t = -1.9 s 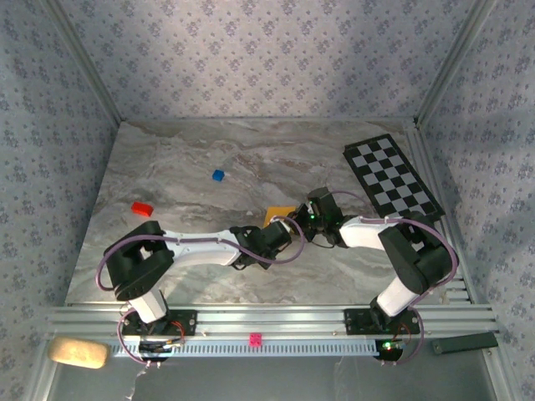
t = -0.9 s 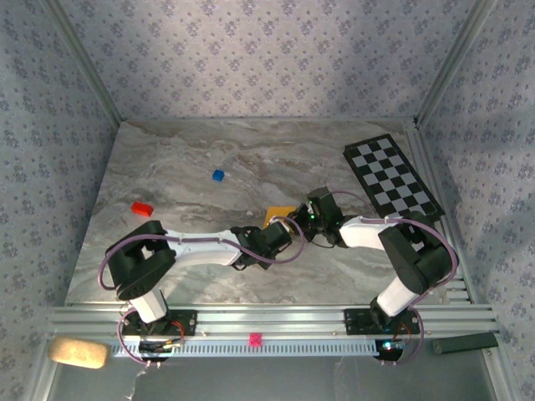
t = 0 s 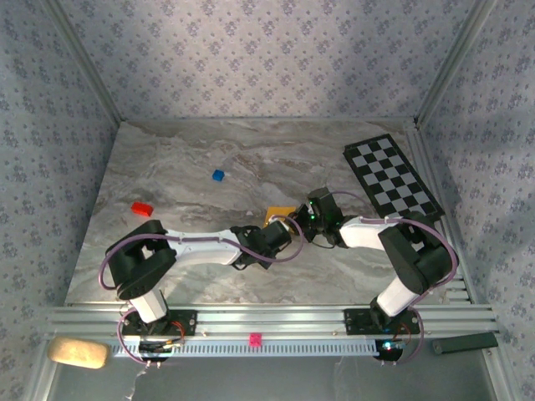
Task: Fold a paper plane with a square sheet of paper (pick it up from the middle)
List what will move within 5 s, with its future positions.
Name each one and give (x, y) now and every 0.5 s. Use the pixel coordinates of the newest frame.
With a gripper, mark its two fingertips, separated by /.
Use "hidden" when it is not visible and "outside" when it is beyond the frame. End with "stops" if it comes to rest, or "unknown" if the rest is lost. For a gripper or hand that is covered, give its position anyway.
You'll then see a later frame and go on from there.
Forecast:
robot's right gripper: (285, 222)/(285, 222) (285, 223)/(285, 223) (285, 223)/(285, 223) (285, 223)/(285, 223) (285, 222)/(287, 225) (294, 216)/(302, 223) (293, 219)/(300, 225) (281, 225)/(285, 227) (283, 226)/(285, 228) (290, 227)/(293, 228) (279, 234)/(282, 235)

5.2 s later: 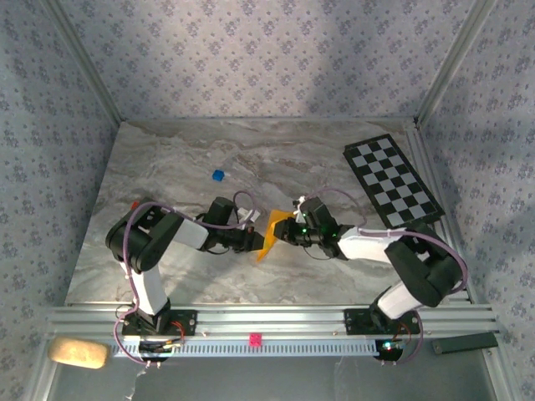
robot's left gripper: (267, 247)/(267, 247) (267, 246)/(267, 246) (267, 246)/(267, 246) (267, 246)/(267, 246) (266, 247)/(267, 246) (261, 250)/(263, 249) (261, 244)/(265, 242) (263, 245)/(264, 244) (262, 251)/(262, 251) (261, 253)/(261, 253) (258, 257)/(259, 256)

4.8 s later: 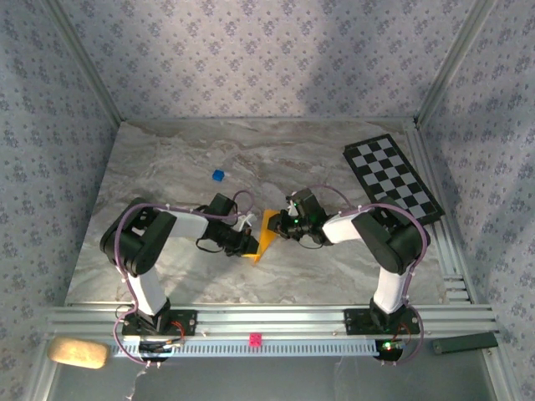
robot's left gripper: (260, 255)/(260, 255) (257, 258)/(257, 258) (255, 261)/(255, 261) (254, 262)/(254, 262) (253, 263)/(254, 263) (252, 264)/(252, 264) (246, 266)/(247, 265) (269, 238)/(269, 238) (268, 244)/(268, 244) (263, 252)/(263, 252) (254, 263)/(254, 263)

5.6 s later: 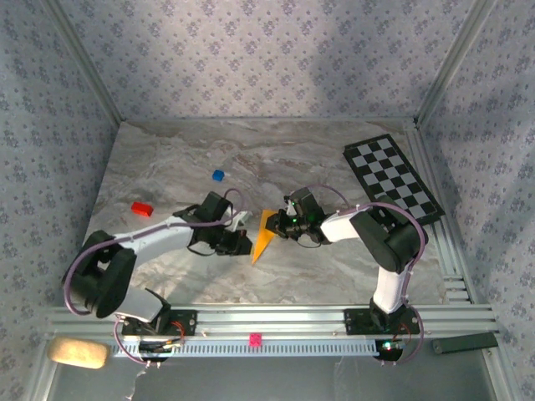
robot's left gripper: (252, 253)/(252, 253) (264, 240)/(264, 240) (263, 241)/(263, 241) (264, 246)/(264, 246) (264, 247)/(264, 247) (264, 247)/(264, 247) (264, 247)/(264, 247) (265, 246)/(265, 246) (265, 246)/(265, 246) (264, 242)/(264, 242) (277, 239)/(277, 239)
robot's right gripper: (266, 227)/(268, 228) (265, 226)/(267, 227) (271, 224)/(274, 226) (280, 226)/(283, 227) (273, 234)/(274, 234) (279, 228)/(280, 229) (297, 215)/(298, 216) (282, 221)/(284, 221) (280, 227)/(281, 228) stops

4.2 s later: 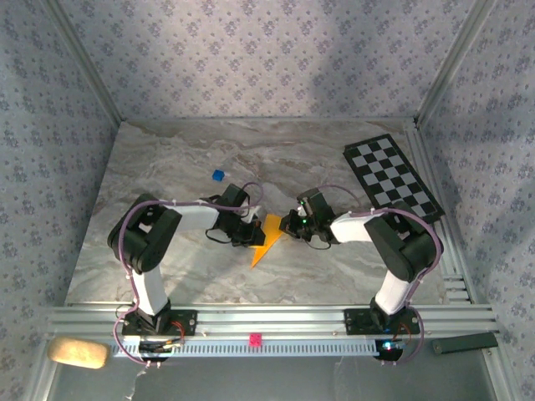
robot's left gripper: (264, 245)/(264, 245) (271, 238)/(271, 238) (274, 242)/(274, 242) (264, 252)/(264, 252) (256, 250)/(256, 250) (263, 243)/(263, 243) (263, 244)/(263, 244) (264, 242)/(264, 242) (262, 237)/(265, 236) (254, 236)/(258, 235) (256, 241)/(260, 240)
robot's right gripper: (281, 227)/(281, 228) (280, 227)/(280, 227) (280, 227)/(280, 227) (280, 226)/(280, 227) (279, 226)/(280, 227) (279, 226)/(279, 226) (273, 221)/(274, 221) (294, 215)/(295, 215) (285, 218)/(289, 220) (279, 226)/(284, 228) (277, 231)/(282, 233)

